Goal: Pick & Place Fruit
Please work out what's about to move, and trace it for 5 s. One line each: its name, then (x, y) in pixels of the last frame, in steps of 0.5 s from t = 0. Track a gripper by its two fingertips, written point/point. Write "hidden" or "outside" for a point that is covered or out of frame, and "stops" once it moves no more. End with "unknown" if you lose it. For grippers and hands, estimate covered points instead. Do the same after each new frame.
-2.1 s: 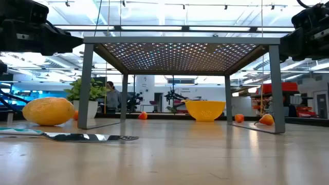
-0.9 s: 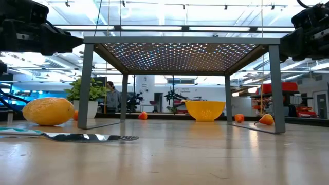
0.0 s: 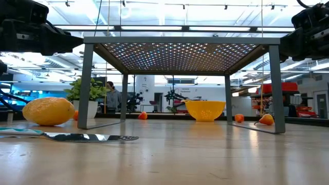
robot's left gripper: (83, 42)/(82, 42) (84, 40)/(83, 40) (86, 36)/(85, 36) (86, 29)/(85, 29) (89, 16)/(88, 16) outside outside outside outside outside outside
robot's right gripper: (264, 45)/(264, 45) (264, 42)/(264, 42) (264, 35)/(264, 35) (261, 30)/(261, 30) (259, 21)/(259, 21) outside outside outside outside outside outside

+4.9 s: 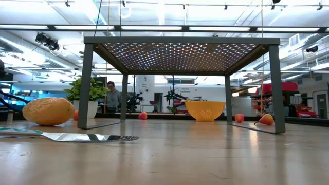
robot's right gripper: outside outside (252, 17)/(252, 17) (241, 31)/(241, 31) (234, 49)/(234, 49) (233, 65)/(233, 65) (233, 73)/(233, 73) (233, 80)/(233, 80) (233, 81)/(234, 82) (228, 86)/(236, 90) (221, 101)/(233, 105)

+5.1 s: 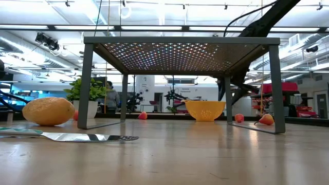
yellow colander: (205, 110) (205, 110) (205, 110) (205, 110) (205, 110) (205, 110) (205, 110) (206, 110) (206, 110) (206, 105) (204, 90)
robot's right gripper: (221, 103)/(233, 107) (221, 102)/(230, 106) (222, 102)/(231, 105) (222, 102)/(231, 106) (222, 106)/(231, 109) (224, 107)/(229, 109) (224, 107)/(229, 109) (225, 107)/(228, 108) (225, 107)/(227, 108) (225, 106)/(225, 106) (222, 91)/(222, 91)

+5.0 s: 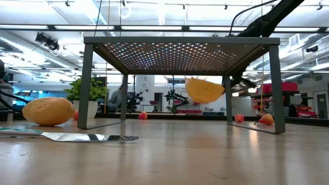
yellow colander: (204, 90) hidden (188, 20) (184, 10) hidden hidden hidden hidden (178, 17) (186, 25) (187, 26)
robot's right gripper: (222, 93)/(222, 93) (217, 67)/(217, 67) (210, 49)/(210, 49) (197, 25)/(197, 25) (195, 4)/(195, 4) outside/(196, 0) outside (197, 20)/(197, 20) (195, 41)/(196, 41) (200, 45)/(200, 46) (201, 44)/(201, 44)

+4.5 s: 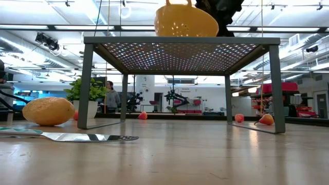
robot's right gripper: (200, 45)/(200, 46) (201, 44)/(201, 44) (200, 44)/(201, 45) (201, 43)/(201, 44) (201, 43)/(201, 45) (199, 41)/(203, 47) (198, 39)/(204, 48) (203, 30)/(208, 40) (205, 21)/(210, 31) (216, 6)/(219, 16) (233, 11)/(236, 16)

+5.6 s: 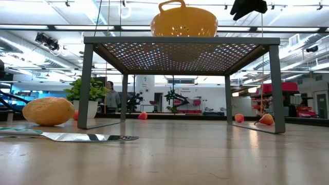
robot's right gripper: (234, 15)/(237, 20) (233, 26)/(236, 29) (233, 28)/(237, 31) (231, 34)/(237, 38) (244, 61)/(247, 63) (254, 77)/(256, 78) (252, 77)/(254, 78) (252, 77)/(254, 78) (246, 75)/(249, 77) (243, 50)/(245, 55) (244, 37)/(244, 40)

